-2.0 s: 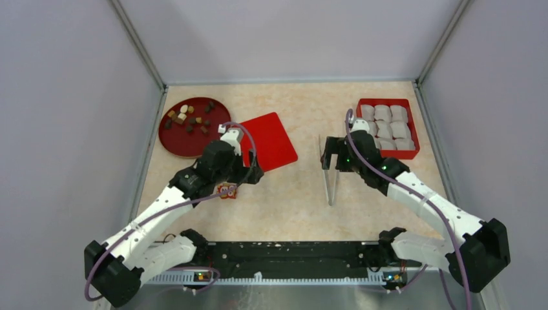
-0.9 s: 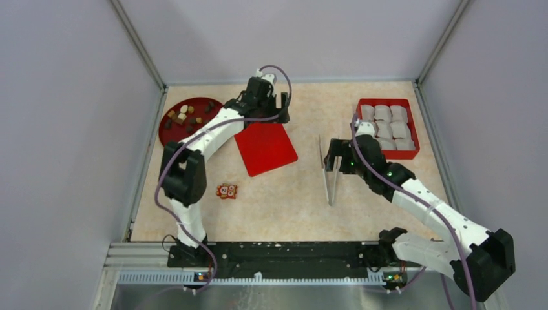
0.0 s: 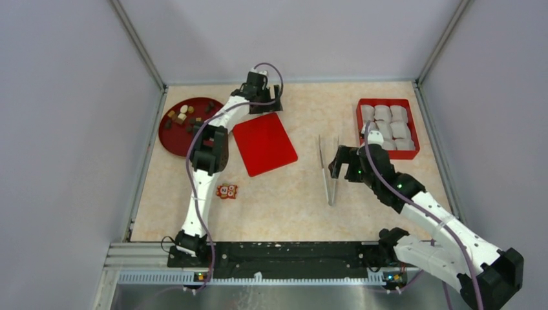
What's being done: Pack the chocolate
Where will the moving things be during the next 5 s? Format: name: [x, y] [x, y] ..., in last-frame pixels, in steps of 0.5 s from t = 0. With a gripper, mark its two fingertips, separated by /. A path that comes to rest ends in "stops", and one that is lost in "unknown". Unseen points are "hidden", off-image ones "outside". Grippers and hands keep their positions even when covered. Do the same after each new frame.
red square lid: [265, 144] [272, 178] [273, 189] [273, 189] [273, 189] [273, 190] [277, 198] stops
round dark red plate: [194, 127] [194, 127] [194, 127] [194, 127] [204, 128] [235, 130] [264, 132] [271, 133] stops
brown oblong chocolate: hidden [204, 130] hidden hidden hidden [244, 133] [274, 136] [281, 136] hidden [281, 136] [281, 136]
dark round chocolate: hidden [207, 123] hidden hidden hidden hidden hidden hidden hidden [304, 134] [304, 134]
caramel square chocolate: [199, 120] [199, 120] [199, 120] hidden hidden hidden hidden [272, 126] hidden [272, 126] [272, 126]
robot's left gripper: [263, 113]/[281, 110] [271, 144]/[291, 145] [252, 140]/[274, 141] [221, 130]/[242, 126] [233, 128]/[252, 125] [276, 134]/[293, 133] [305, 137]/[321, 137] [301, 129]/[319, 132] [257, 147]/[279, 150] [229, 154]/[251, 153] [231, 152]/[253, 152]
robot's right gripper: [331, 165]/[354, 167] [329, 164]/[353, 166] [331, 164]/[355, 166] [336, 164]/[360, 167] [342, 168]/[367, 172] [347, 168]/[372, 173] [340, 179]/[364, 183] [327, 177]/[350, 180] [318, 173]/[342, 177] [320, 177]/[338, 178] [320, 173]/[335, 174]

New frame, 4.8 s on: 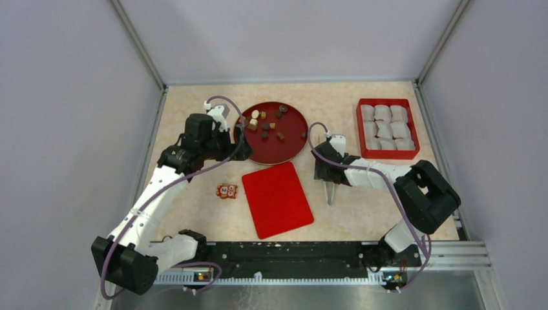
metal tongs: [329, 170] [329, 170] [329, 170] [327, 166] [316, 151] [311, 150] [309, 148] [300, 142] [292, 139] [293, 141] [299, 134]
brown oblong chocolate: [281, 136] [281, 136] [281, 136] [281, 136] [281, 136] [281, 136] [281, 136] [281, 136] hidden hidden [283, 112]
robot's left gripper: [231, 151]/[253, 151] [232, 155]/[254, 155] [233, 156]/[254, 157] [234, 160]/[255, 160] [225, 156]/[247, 155] [222, 157]/[245, 153] [219, 161]/[241, 156] [214, 159]/[237, 153] [210, 159]/[234, 153] stops
robot's right gripper: [320, 173]/[335, 175] [319, 173]/[337, 174] [328, 175]/[329, 175] [329, 171]/[329, 171] [318, 156]/[319, 156] [311, 157]/[311, 156] [308, 154]/[312, 152] [300, 150]/[307, 147] [294, 153]/[301, 149] [293, 154]/[297, 152] [294, 145]/[298, 143]

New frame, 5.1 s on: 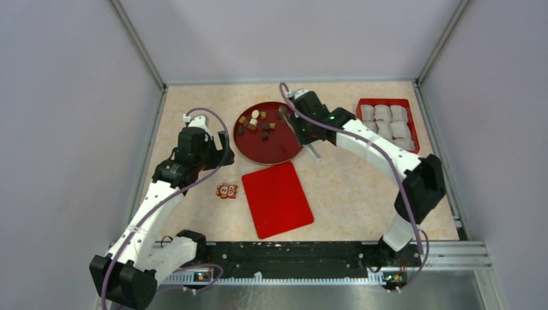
metal tongs: [300, 133] [361, 128] [375, 128] [374, 125] [374, 124] [373, 124] [353, 109] [323, 134] [311, 140] [306, 141] [305, 142]
brown oblong chocolate: [283, 112] [355, 105] [372, 107] [370, 107] [369, 107] [366, 108] hidden hidden hidden hidden hidden
robot's left gripper: [209, 159]/[232, 154] [211, 161]/[235, 156] [215, 162]/[238, 157] [217, 163]/[240, 158] [219, 163]/[241, 158] [219, 163]/[241, 158] [217, 163]/[240, 157] [214, 164]/[237, 158] [211, 165]/[234, 159] stops
robot's right gripper: [299, 139]/[304, 137] [372, 128]/[377, 130] [372, 130]/[377, 131] [372, 127]/[377, 129] [370, 124]/[375, 125] [369, 123]/[374, 125] [349, 111]/[353, 112] [311, 142]/[316, 141] [311, 146]/[317, 145] [303, 149]/[309, 148] [302, 151]/[308, 150]

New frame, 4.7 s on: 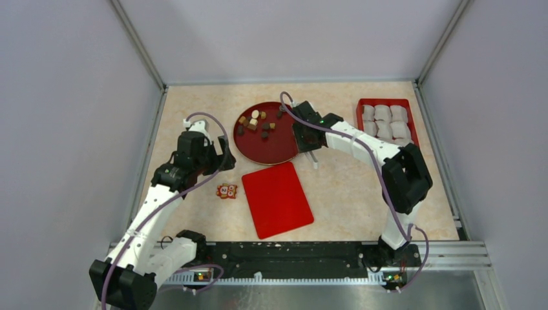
metal tongs: [305, 141] [305, 142] [305, 144] [308, 143] [328, 127] [353, 129] [376, 136] [375, 137] [374, 137] [374, 137] [367, 135]
robot's right gripper: [302, 150]/[307, 148] [302, 152]/[308, 150] [302, 152]/[308, 151] [306, 153]/[307, 152] [315, 137]/[317, 137] [380, 131]/[382, 132] [374, 139]/[376, 140] stops

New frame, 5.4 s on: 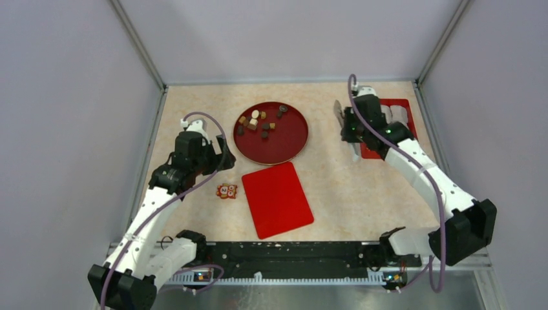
metal tongs: [347, 130] [301, 146] [290, 142] [285, 142] [281, 140] [282, 139] [286, 140] [291, 140] [330, 137] [377, 138] [386, 144]
caramel square chocolate: [272, 126] [272, 126] [272, 126] [272, 126] hidden hidden hidden hidden hidden [377, 114] [385, 125]
robot's right gripper: [344, 132]/[348, 132] [300, 155]/[304, 154] [288, 152]/[292, 150] [283, 149]/[289, 147] [280, 146]/[286, 144] [282, 144]/[287, 142] [287, 146]/[292, 144] [289, 144]/[294, 143] [319, 135]/[325, 134] [378, 145]/[384, 147] [384, 150]/[389, 152]

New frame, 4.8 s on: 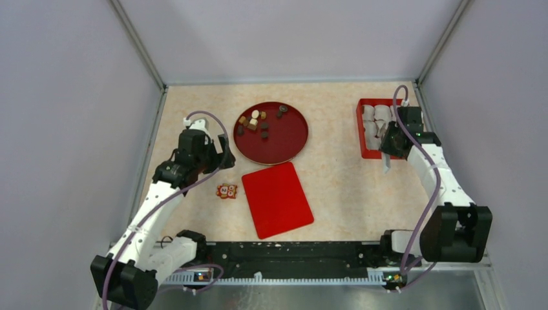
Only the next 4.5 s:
metal tongs: [385, 146] [386, 141] [385, 138] [374, 120] [332, 128] [295, 132] [290, 128] [285, 126] stops
robot's right gripper: [382, 149]/[388, 151] [384, 146]/[389, 148] [383, 142]/[390, 145] [380, 119]/[386, 121] [309, 138]/[315, 137] [292, 137]/[298, 136] [288, 134]/[294, 133] [282, 130]/[288, 129] stops

